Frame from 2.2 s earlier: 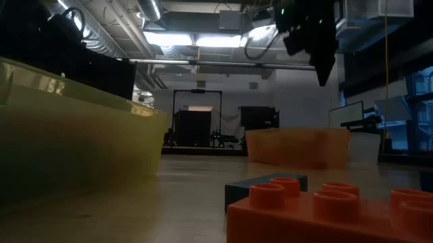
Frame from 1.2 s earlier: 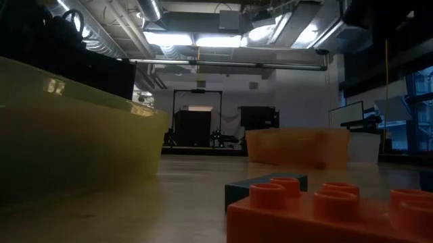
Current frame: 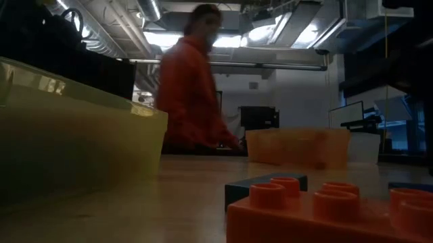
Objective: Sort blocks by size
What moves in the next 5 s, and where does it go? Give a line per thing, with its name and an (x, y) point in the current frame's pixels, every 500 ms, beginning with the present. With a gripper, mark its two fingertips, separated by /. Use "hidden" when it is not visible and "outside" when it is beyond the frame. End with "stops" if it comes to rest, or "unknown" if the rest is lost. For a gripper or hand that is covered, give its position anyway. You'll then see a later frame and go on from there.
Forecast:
dark blue flat block: (414, 189) (414, 189) (388, 159) (356, 122) (331, 94) (338, 101) hidden hidden hidden hidden hidden
robot's right gripper: outside outside (401, 195)/(384, 189) (334, 118)/(327, 115) (334, 93)/(331, 89) (341, 105)/(341, 102) (336, 108)/(337, 108) (294, 75)/(289, 82) (271, 13)/(247, 25) (282, 148)/(247, 143) (308, 202)/(266, 191)

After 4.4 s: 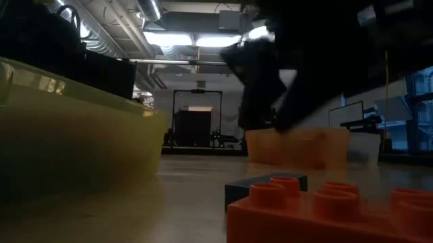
dark teal flat block: (265, 191) (261, 187) (265, 173) (301, 119) (312, 93) (319, 100) hidden hidden hidden hidden hidden
robot's left gripper: (109, 79)/(97, 71) (109, 80)/(97, 72) (109, 80)/(97, 72) (109, 80)/(97, 72) (109, 80)/(97, 72) (109, 80)/(97, 72) (109, 81)/(97, 72) (109, 80)/(97, 72) (107, 79)/(94, 69) (113, 63)/(98, 52) (114, 73)/(99, 63)
robot's right gripper: (273, 122)/(242, 120) (304, 188)/(263, 178) (292, 164)/(271, 161) (317, 106)/(304, 103) (321, 87)/(314, 85) (327, 98)/(324, 96) (328, 101)/(327, 100) (318, 99)/(318, 101) (307, 85)/(303, 88) (306, 42)/(295, 51) outside/(345, 19)

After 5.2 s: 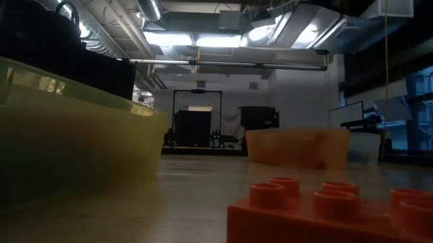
large red studded brick: (335, 219) (335, 219) (335, 219) (335, 219) (335, 219) (337, 217) (339, 216) (283, 192) (184, 97) (120, 42) (126, 82)
robot's right gripper: outside/(353, 19) outside/(297, 61) (396, 78)/(322, 125) outside/(356, 132) (422, 125)/(333, 152) (403, 210)/(324, 193) outside/(342, 219) (347, 240)/(318, 216) (209, 84)/(216, 98) (124, 47)/(140, 62) (121, 58)/(137, 74)

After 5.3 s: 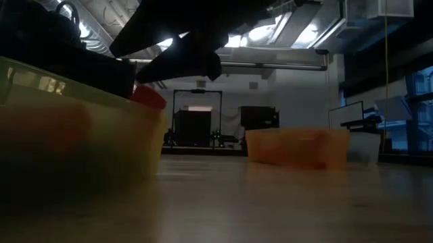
large orange brick: hidden hidden hidden hidden hidden hidden hidden (386, 74) (233, 31) (85, 40) hidden
robot's right gripper: (117, 54)/(140, 78) (358, 32)/(326, 94) outside outside outside outside outside outside outside/(207, 11) (56, 17)/(85, 49) (54, 29)/(88, 73)

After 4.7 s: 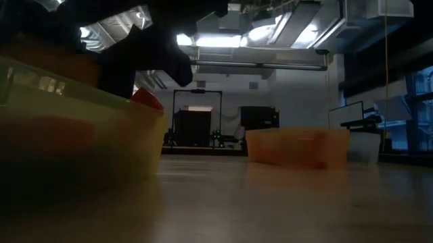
large orange brick: hidden hidden hidden hidden hidden hidden hidden (315, 4) (238, 11) (161, 19) (101, 28)
robot's right gripper: (56, 33)/(86, 70) (113, 30)/(134, 72) outside outside outside outside outside outside/(269, 15) outside/(104, 21) (86, 18)/(103, 41) (85, 30)/(102, 51)

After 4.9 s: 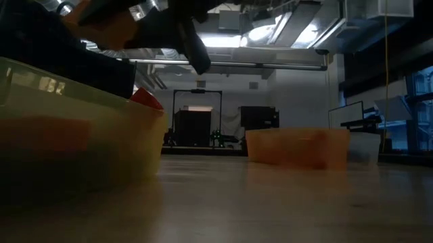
large orange brick: (100, 24) (104, 42) (107, 59) (105, 62) (111, 115) (112, 123) stops
robot's right gripper: (86, 21)/(103, 44) (89, 60)/(106, 77) (92, 63)/(108, 79) (93, 64)/(110, 78) (78, 44)/(107, 72) outside/(148, 21) outside outside/(283, 6) (326, 40)/(323, 50) (346, 66)/(341, 74) (350, 82)/(344, 89)

